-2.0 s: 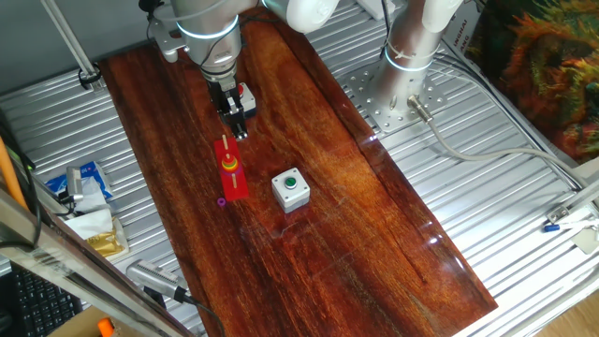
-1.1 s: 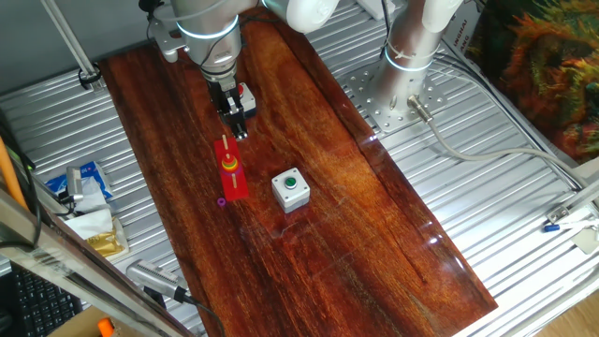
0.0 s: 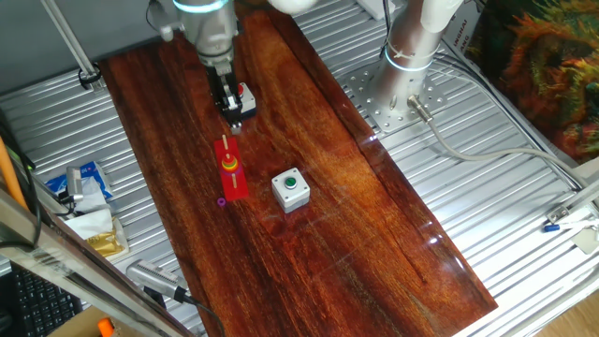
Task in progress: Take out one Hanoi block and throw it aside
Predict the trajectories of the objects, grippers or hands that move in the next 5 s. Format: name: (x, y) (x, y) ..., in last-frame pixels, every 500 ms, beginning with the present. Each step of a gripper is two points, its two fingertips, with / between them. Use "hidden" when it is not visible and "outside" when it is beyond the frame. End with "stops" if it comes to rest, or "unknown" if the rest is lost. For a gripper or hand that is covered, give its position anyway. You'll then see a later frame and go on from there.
gripper: (235, 131)/(227, 114) (232, 124)/(232, 123) (236, 130)/(236, 130) (238, 136)/(238, 136) (238, 143)/(235, 138) (229, 151)/(218, 135) (230, 152)/(220, 134) (228, 153)/(219, 135) (221, 155)/(215, 141) (222, 161)/(216, 149) (223, 163)/(217, 151)

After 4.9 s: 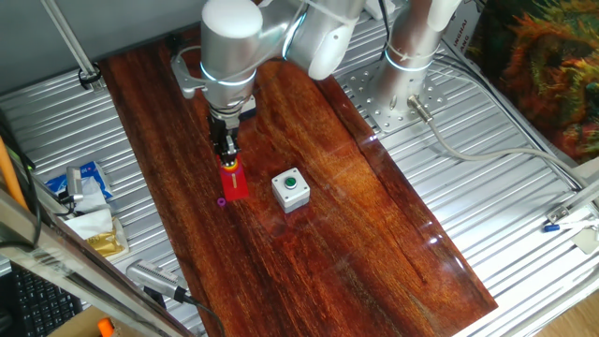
small red Hanoi ring: (229, 159) (230, 159) (230, 158) (230, 158) (231, 159) (232, 160) (232, 158) (236, 152) (241, 146) (247, 140) (259, 135)
gripper: (222, 163)/(217, 151) (222, 163)/(217, 152) (220, 158)/(220, 158) (220, 159)/(219, 158) (226, 165)/(219, 150) (228, 165)/(220, 147) (227, 163)/(221, 150) (225, 158)/(222, 152) (226, 149)/(223, 142) (244, 141)/(242, 135) (256, 136)/(253, 131)

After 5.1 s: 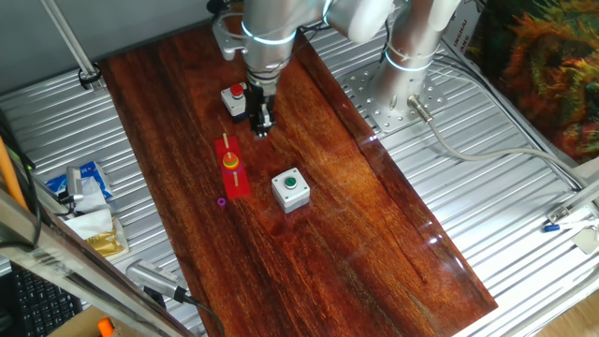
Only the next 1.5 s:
small red Hanoi ring: (261, 134) (261, 139) (261, 144) (260, 150)
gripper: (257, 138)/(254, 132) (259, 141)/(251, 125) stops

